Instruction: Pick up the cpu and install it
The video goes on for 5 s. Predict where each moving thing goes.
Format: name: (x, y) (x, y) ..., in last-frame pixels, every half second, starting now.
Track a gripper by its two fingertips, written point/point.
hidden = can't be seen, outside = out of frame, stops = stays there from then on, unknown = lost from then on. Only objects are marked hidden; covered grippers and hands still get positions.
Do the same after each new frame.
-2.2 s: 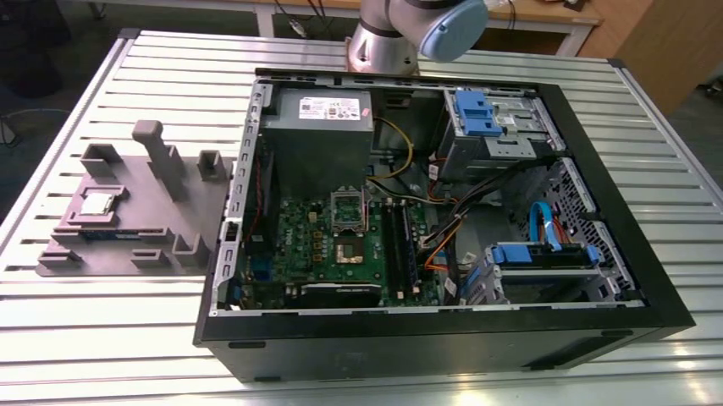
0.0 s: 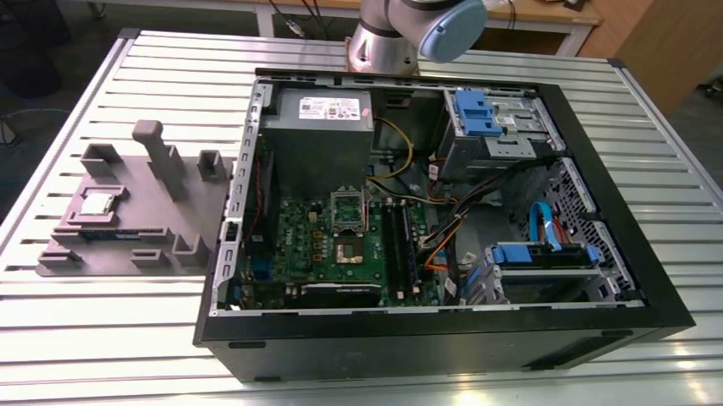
gripper: outside outside outside outside outside outside (2, 99)/outside (7, 98)/outside stops

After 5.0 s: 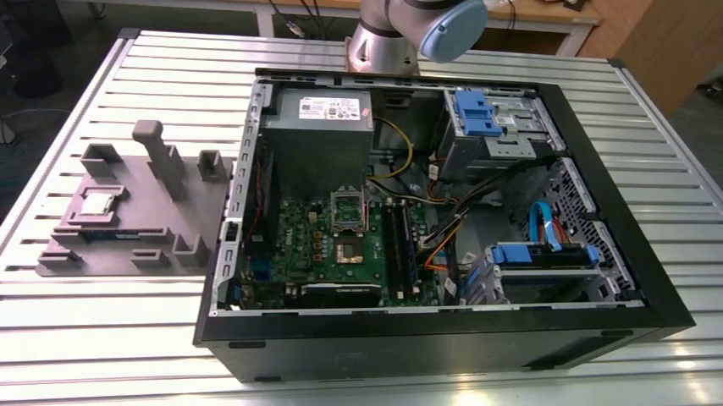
gripper: (12, 99)/outside (13, 99)/outside (15, 100)/outside (18, 102)/outside (21, 106)/outside (24, 110)/outside stops

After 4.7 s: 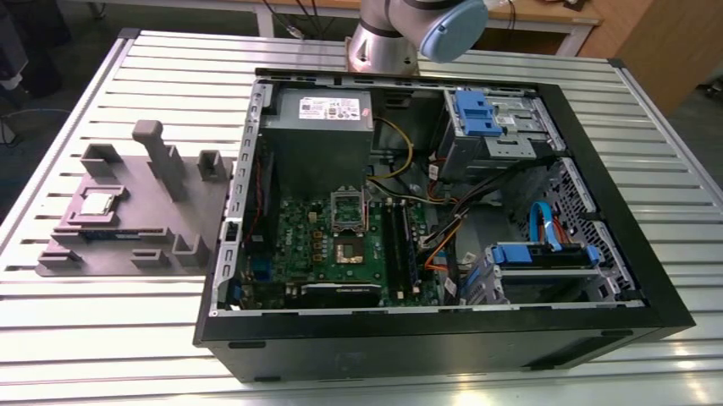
gripper: (26, 114)/outside (27, 115)/outside (28, 116)/outside (29, 117)/outside (30, 119)/outside (30, 119)/outside (31, 119)/outside (39, 122)/outside (44, 127)/outside (51, 132)/(5, 133) (57, 137)/(12, 138)

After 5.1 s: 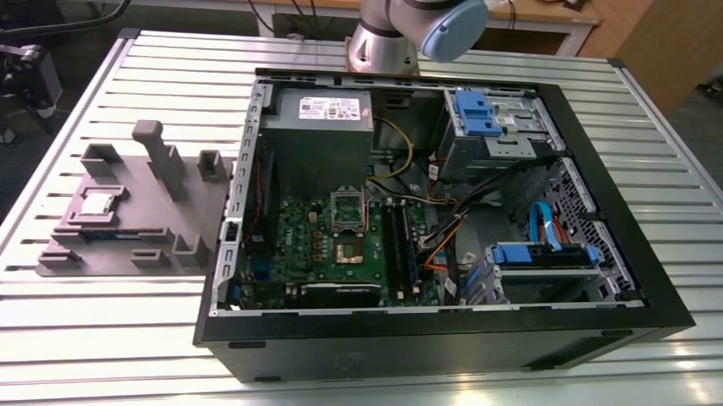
gripper: (58, 138)/(13, 140) (62, 143)/(18, 145) (65, 147)/(22, 149) (66, 148)/(23, 150) (67, 148)/(23, 150) (67, 149)/(24, 151) (68, 150)/(25, 151) (68, 150)/(25, 152) (69, 151)/(26, 153) (70, 153)/(27, 155) (75, 161)/(32, 162)

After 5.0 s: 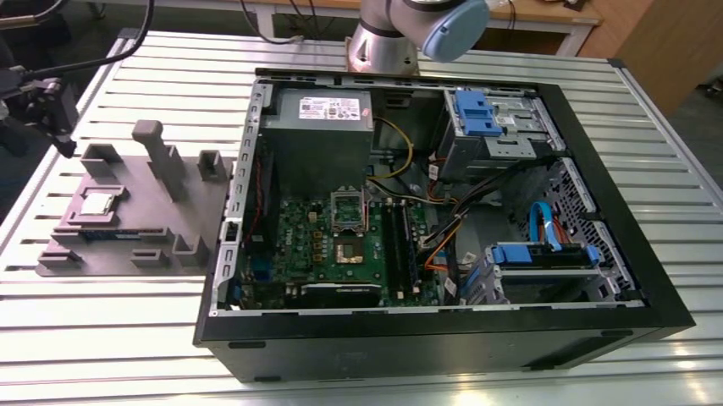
gripper: (75, 161)/(32, 162) (86, 166)/(44, 168) (90, 171)/(50, 172) (94, 176)/(54, 177) (96, 180)/(57, 181) (100, 184)/(59, 186) (103, 192)/(59, 193) (108, 197)/(64, 197) (112, 200)/(69, 201) (115, 202)/(74, 202) (118, 206)/(77, 207)

